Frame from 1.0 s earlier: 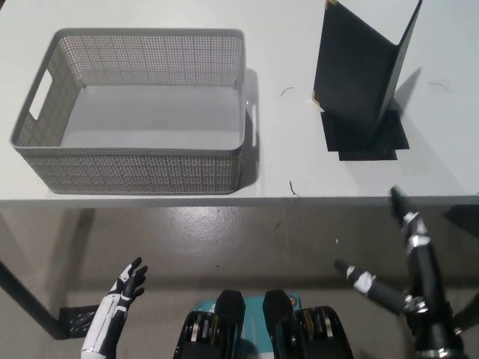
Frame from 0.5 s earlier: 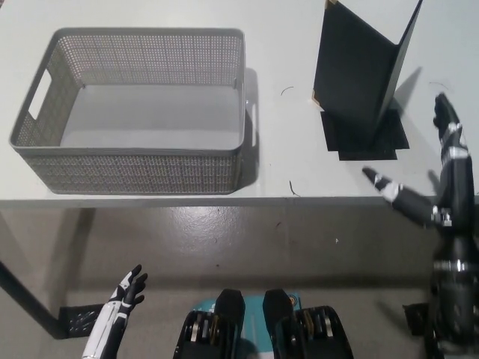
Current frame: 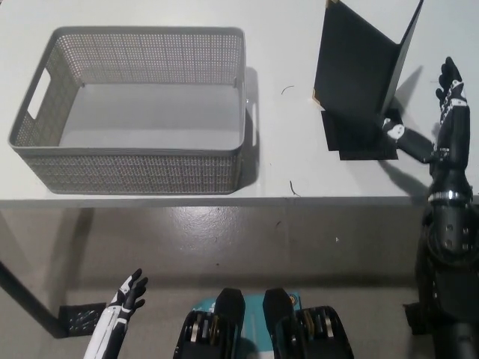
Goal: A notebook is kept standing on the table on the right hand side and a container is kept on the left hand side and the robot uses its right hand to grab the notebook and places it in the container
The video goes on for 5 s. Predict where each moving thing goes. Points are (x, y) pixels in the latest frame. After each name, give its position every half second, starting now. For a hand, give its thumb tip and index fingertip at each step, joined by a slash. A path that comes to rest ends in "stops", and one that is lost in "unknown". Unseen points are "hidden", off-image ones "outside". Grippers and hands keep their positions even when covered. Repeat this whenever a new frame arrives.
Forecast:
black notebook with gold corners: (364, 68) (364, 68) (361, 69) (370, 77) (355, 60) (291, 4) (166, 0) (163, 50) (174, 77) (170, 99) (176, 145)
left robot hand: (144, 289)/(140, 271) (144, 289)/(141, 271) (145, 288)/(141, 269) (147, 285)/(142, 266) (146, 287)/(143, 268) (148, 288)/(144, 269) (150, 288)/(147, 269) (154, 286)/(152, 267) (158, 283)/(156, 264) stops
right robot hand: (375, 117)/(449, 59) (370, 85)/(430, 38) (349, 69)/(403, 36) (365, 72)/(399, 71) (367, 50)/(395, 52) (312, 0)/(342, 0) (178, 0)/(206, 0) (153, 28)/(181, 0) (138, 49)/(175, 0) (123, 8)/(168, 0) outside

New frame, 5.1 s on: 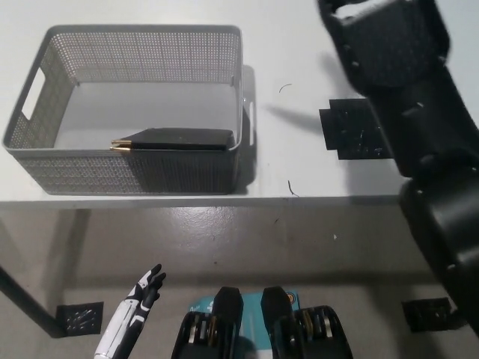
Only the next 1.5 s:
right robot hand: outside outside (350, 189)/(419, 89) (342, 310)/(404, 224)

